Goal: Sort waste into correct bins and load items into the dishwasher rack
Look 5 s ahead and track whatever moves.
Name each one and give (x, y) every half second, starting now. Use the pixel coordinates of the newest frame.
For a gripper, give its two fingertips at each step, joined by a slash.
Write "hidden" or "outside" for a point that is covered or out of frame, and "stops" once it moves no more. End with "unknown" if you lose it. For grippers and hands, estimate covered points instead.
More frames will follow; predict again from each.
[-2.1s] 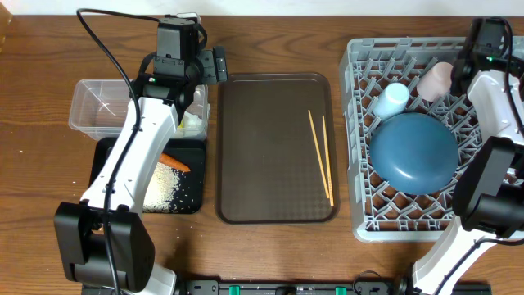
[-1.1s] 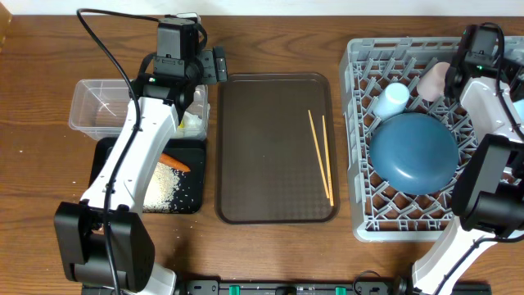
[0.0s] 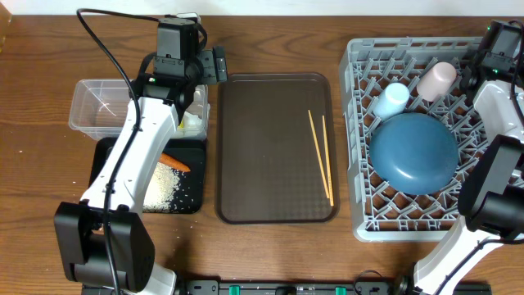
small light blue bowl: hidden hidden hidden (519, 118) (504, 114) (488, 118) (487, 121) stops
robot's right gripper: outside outside outside outside (496, 99)/(517, 81) (442, 86)/(475, 69) (418, 53)/(464, 48) (405, 45)/(454, 39) (401, 63)/(449, 55) stops

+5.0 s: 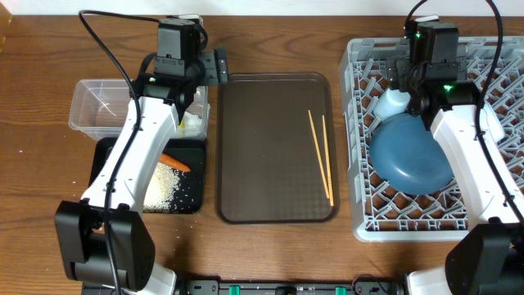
wooden chopstick: (318, 154) (318, 154) (318, 154) (318, 154) (318, 154) (312, 156) (303, 159) (293, 162) stops
robot's left gripper: (187, 60)/(223, 59) (245, 86)/(275, 88) (283, 105)/(313, 112) (297, 127)/(317, 133) (305, 129)/(324, 136) (295, 126)/(309, 132) (283, 129)/(297, 137) (278, 135)/(287, 136) (275, 137)/(289, 135) (276, 147)/(291, 144) (277, 149)/(292, 146)
robot's right gripper: (400, 64)/(448, 56) (391, 62)/(438, 54) (433, 54)/(481, 62) (436, 56)/(485, 64) (435, 59)/(484, 67) stops

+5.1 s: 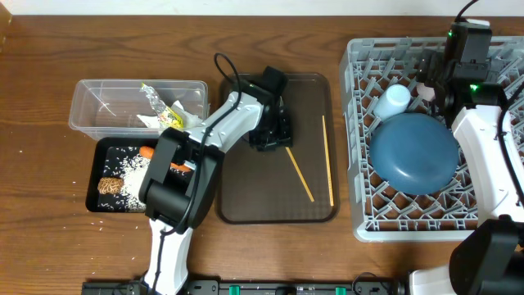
wooden chopstick: (294, 161) (294, 161) (294, 161) (294, 161) (294, 161) (294, 161) (283, 165) (274, 168) (268, 170) stops
robot's left gripper: (278, 148)/(293, 146) (289, 156)/(290, 156) (299, 161)/(299, 161) (315, 173)/(316, 174) (311, 173)/(311, 174) (308, 167)/(309, 167) (290, 170)/(290, 171) (271, 149)/(272, 149) (239, 153)/(262, 157) (256, 156)/(278, 160) (260, 161)/(269, 162)

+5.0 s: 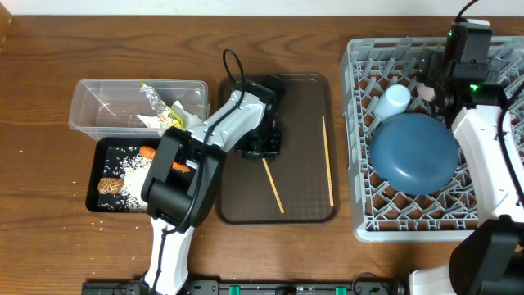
wooden chopstick: (268, 170) (261, 163) (279, 129) (327, 83) (354, 82) (371, 94) (370, 108) (368, 122) (366, 132) stops
robot's left gripper: (259, 161)/(270, 162) (263, 163)/(264, 163) (278, 98)/(279, 98) (329, 71)/(330, 71) (355, 70)/(356, 70) (375, 85)/(375, 85) (372, 97)/(373, 97) (366, 98)/(369, 99) (360, 96)/(368, 96) (311, 99)/(319, 98) (320, 114)/(321, 114)

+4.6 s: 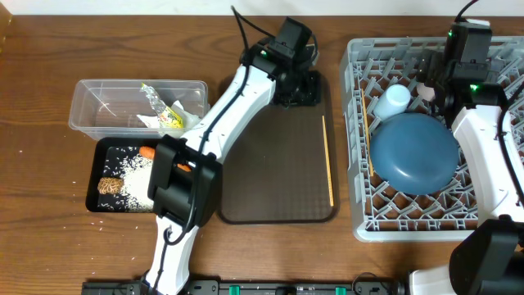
wooden chopstick: (327, 161) (327, 161) (327, 161) (319, 165) (303, 172) (296, 173) (295, 173) (293, 174) (291, 168) (307, 145) (323, 122)
robot's left gripper: (315, 99)/(319, 99) (322, 123)/(322, 123) (327, 128)/(328, 128) (330, 134)/(330, 134) (315, 128)/(316, 128) (264, 112)/(284, 108) (280, 148)/(302, 148) (285, 154)/(289, 154) (283, 149)/(284, 149) (274, 118)/(275, 118) (285, 96)/(286, 95)

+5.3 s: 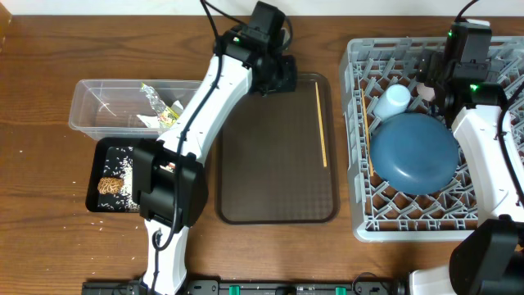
robot's left gripper: (286, 85)/(299, 84) (304, 114)/(318, 116) (241, 68)/(260, 66) (157, 65)/(191, 52) (149, 67)/(184, 52) stops
robot's right gripper: (435, 60)/(483, 68) (435, 60)/(483, 68) (435, 60)/(484, 68) (399, 48)/(443, 53) (290, 61)/(332, 53) (292, 86)/(314, 85) (305, 101)/(316, 100) (314, 110)/(314, 110) (320, 110)/(320, 110) (321, 111)/(324, 110) (319, 117)/(322, 117)

